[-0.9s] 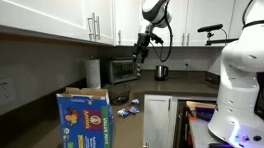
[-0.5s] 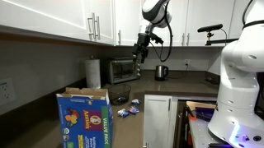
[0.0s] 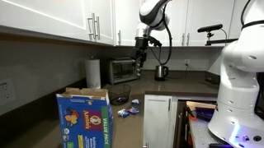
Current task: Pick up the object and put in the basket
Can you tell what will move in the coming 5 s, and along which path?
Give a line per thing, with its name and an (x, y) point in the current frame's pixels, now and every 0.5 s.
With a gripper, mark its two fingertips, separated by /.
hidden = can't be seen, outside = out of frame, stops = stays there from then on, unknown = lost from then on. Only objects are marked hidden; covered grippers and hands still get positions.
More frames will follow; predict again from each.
blue and white snack packet: (123, 113) (123, 113) (123, 113) (123, 113) (123, 113) (123, 114) (123, 114) (123, 112) (124, 96) (123, 87) (123, 87)
black robot gripper: (141, 67)/(138, 65) (130, 81)/(134, 78) (122, 94)/(129, 90) (117, 103)/(124, 98) (118, 110)/(125, 104) (120, 115)/(124, 109) (122, 120)/(123, 113) (121, 116)/(123, 113) (123, 100)/(124, 97) (122, 90)/(123, 87) (122, 86)/(124, 83)

